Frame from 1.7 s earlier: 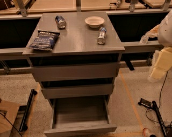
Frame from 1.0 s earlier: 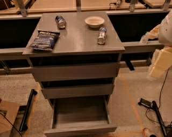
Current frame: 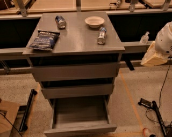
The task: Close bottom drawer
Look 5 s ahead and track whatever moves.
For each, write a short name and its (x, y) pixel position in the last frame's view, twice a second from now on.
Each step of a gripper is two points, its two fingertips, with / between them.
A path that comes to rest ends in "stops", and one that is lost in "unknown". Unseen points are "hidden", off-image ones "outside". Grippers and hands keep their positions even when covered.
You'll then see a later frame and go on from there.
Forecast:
robot gripper: (142, 64)/(142, 62) (128, 79)/(129, 77) (119, 92)/(120, 90) (113, 101)/(113, 100) (107, 106)/(107, 105) (103, 119)/(103, 117) (100, 127)/(99, 125) (98, 131)/(97, 129) (98, 132)/(96, 130) (98, 134)/(97, 132) (98, 136)/(97, 135)

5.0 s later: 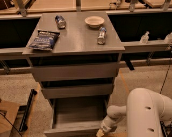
gray wooden drawer: (80, 117) (80, 115) (80, 113) (80, 109) (80, 107) (80, 105) (80, 103) (80, 101) (80, 101) (80, 100) (80, 100)
robot gripper: (98, 136)/(97, 135) (97, 135)/(96, 133) (97, 133)/(95, 131) (96, 129)/(94, 127) (94, 125)/(93, 123) (92, 119)/(91, 118) (91, 114)/(90, 112) (88, 110)/(88, 108) (85, 109)/(85, 108) (85, 106)/(85, 104) (86, 110)/(86, 109)

